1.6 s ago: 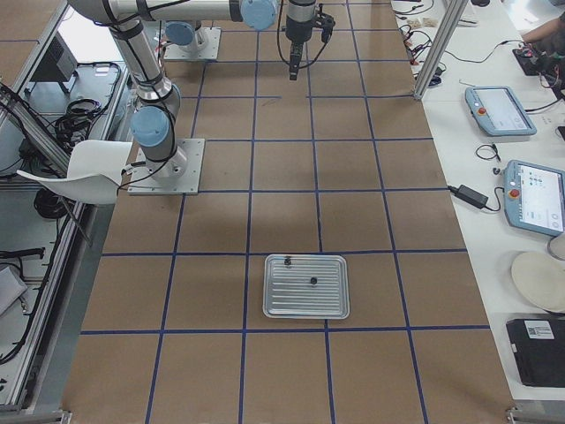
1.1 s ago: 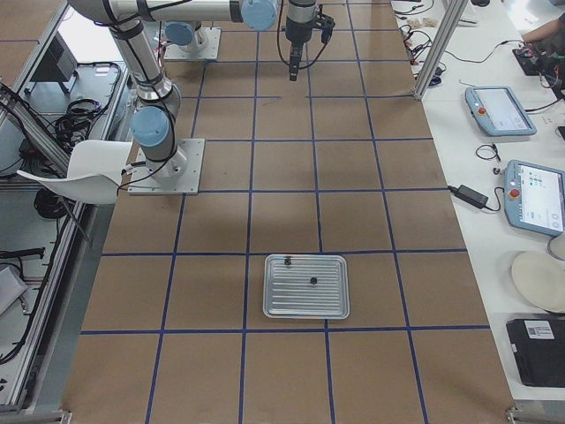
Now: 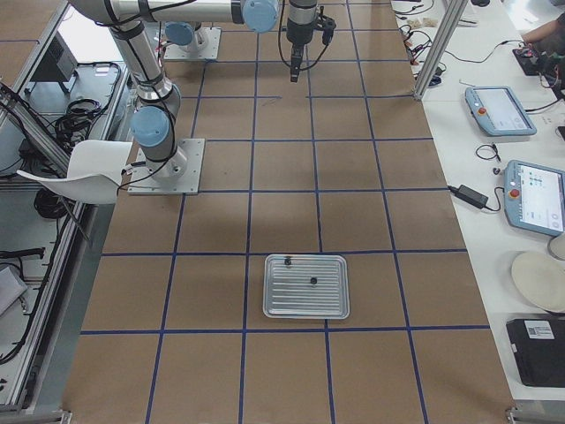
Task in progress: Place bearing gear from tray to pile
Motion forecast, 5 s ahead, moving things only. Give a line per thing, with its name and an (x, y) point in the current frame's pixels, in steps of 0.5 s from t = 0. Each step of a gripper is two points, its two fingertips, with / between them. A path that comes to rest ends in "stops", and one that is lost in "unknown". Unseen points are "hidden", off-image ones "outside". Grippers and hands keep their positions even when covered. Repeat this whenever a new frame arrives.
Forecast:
robot's right gripper: (296, 64)/(294, 81) (297, 65)/(294, 83) (304, 85)/(299, 103) (313, 132)/(312, 154) (309, 181)/(313, 207) (310, 220)/(316, 246) (303, 242)/(307, 265) (292, 252)/(295, 272) (285, 253)/(288, 272) (283, 257)/(286, 273) (282, 259)/(285, 274)

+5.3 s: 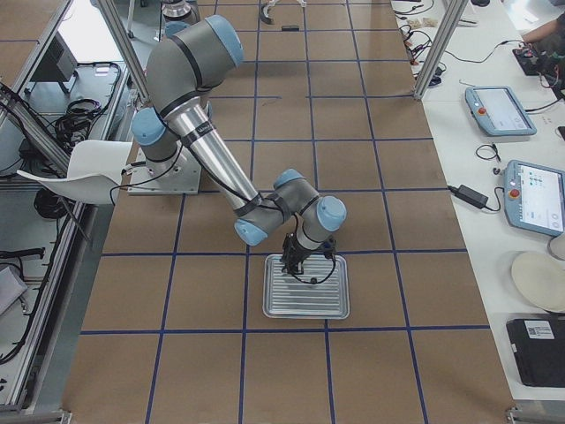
small black bearing gear: (288, 261) (288, 261) (295, 233) (305, 188) (316, 143) (308, 120) (298, 101) (290, 85) (290, 87) hidden hidden
robot's left gripper: outside outside outside outside outside outside outside outside outside (296, 24)/(297, 35) (294, 56)/(296, 68)
robot's right gripper: (282, 262)/(284, 272) (284, 265)/(285, 270) (287, 259)/(288, 264) (305, 213)/(306, 218) (317, 141)/(316, 145) (304, 92)/(303, 95) (290, 80)/(289, 82) (291, 78)/(288, 83) (312, 74)/(303, 89) (326, 102)/(317, 119) (326, 141)/(319, 162)

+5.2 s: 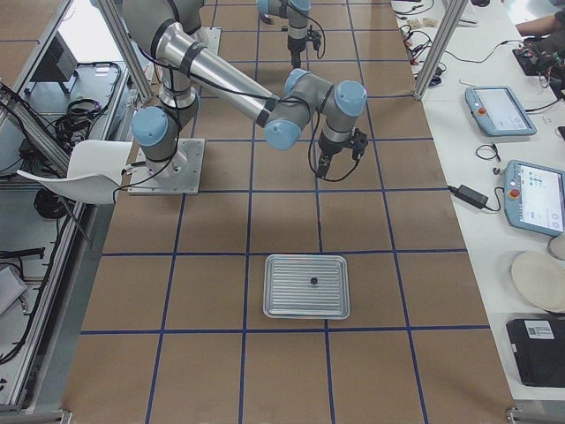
small black bearing gear: hidden (292, 87) (294, 84) (295, 80) (296, 71) (294, 37) (292, 11) hidden hidden hidden hidden
small black bearing gear: (313, 281) (313, 281) (313, 281) (313, 281) (313, 281) (313, 281) (314, 274) (317, 249) (320, 223) (320, 192) (312, 142)
robot's left gripper: (293, 65)/(295, 78) (292, 75)/(293, 88) (291, 79)/(292, 89) (291, 83)/(292, 87) (298, 69)/(299, 72) (297, 30)/(298, 34) (290, 9)/(290, 11) (289, 9)/(289, 12) (289, 9)/(288, 14) outside/(295, 4) outside
robot's right gripper: (324, 155)/(319, 176) (316, 189)/(314, 213) (319, 232)/(319, 257) (329, 255)/(329, 279) (323, 267)/(323, 283) (318, 271)/(319, 287) (317, 275)/(317, 285) (317, 276)/(317, 283) (317, 249)/(317, 255) (327, 182)/(326, 188) (322, 124)/(320, 129)

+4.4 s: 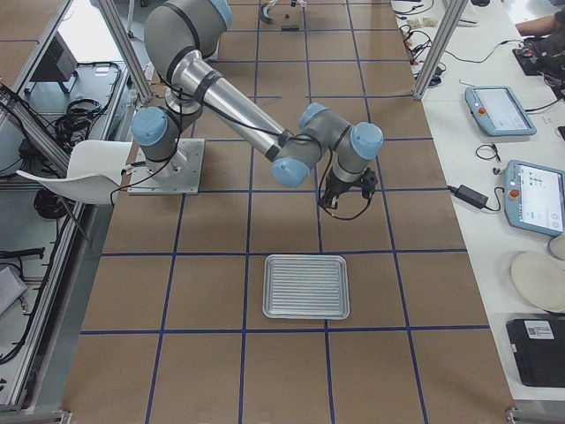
small black bearing gear: (322, 204) (314, 154) (306, 104) (300, 93) (295, 90) (290, 88) stops
robot's left gripper: outside/(292, 7) outside outside outside outside outside/(301, 2) (295, 29)/(296, 41) (292, 66)/(294, 79) (289, 79)/(291, 92) (291, 83)/(292, 95) (290, 86)/(290, 90)
robot's right gripper: (325, 200)/(324, 205) (325, 136)/(324, 141) (311, 97)/(309, 101) (295, 85)/(292, 88) (299, 79)/(293, 89) (313, 76)/(304, 92) (306, 74)/(299, 90) (307, 61)/(301, 78) (305, 60)/(299, 76) (302, 61)/(299, 78) (299, 59)/(299, 76)

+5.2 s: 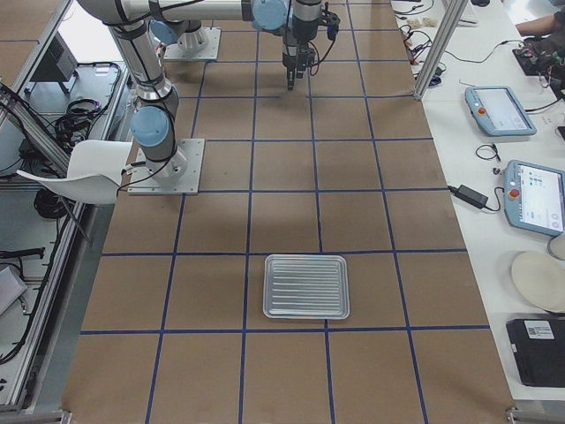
robot's left gripper: (290, 84)/(290, 88) (302, 51)/(302, 55) (302, 7)/(303, 11) outside (292, 8)/(291, 10) (288, 17)/(288, 20) (290, 13)/(290, 18) outside/(292, 8) outside stops

